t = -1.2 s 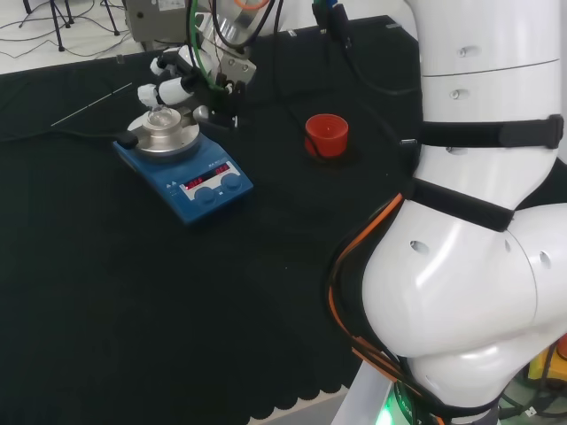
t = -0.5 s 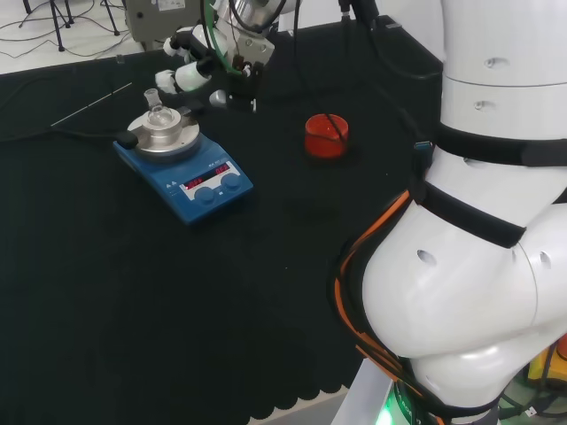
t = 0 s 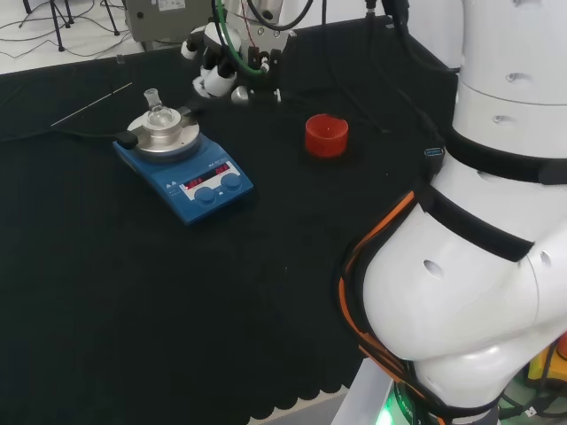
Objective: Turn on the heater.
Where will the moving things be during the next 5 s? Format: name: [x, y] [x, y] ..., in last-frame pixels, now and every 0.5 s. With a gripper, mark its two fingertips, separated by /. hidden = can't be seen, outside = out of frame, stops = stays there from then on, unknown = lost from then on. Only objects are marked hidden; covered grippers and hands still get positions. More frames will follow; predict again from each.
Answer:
robot gripper with white fingertips: [200, 88]/[188, 52] [217, 109]/[196, 70] [227, 131]/[202, 95] [236, 149]/[205, 119] [243, 166]/[208, 141] [237, 173]/[204, 152] [232, 180]/[200, 164] [227, 187]/[197, 175] [226, 191]/[197, 181] [227, 195]/[198, 185] [227, 197]/[199, 188]

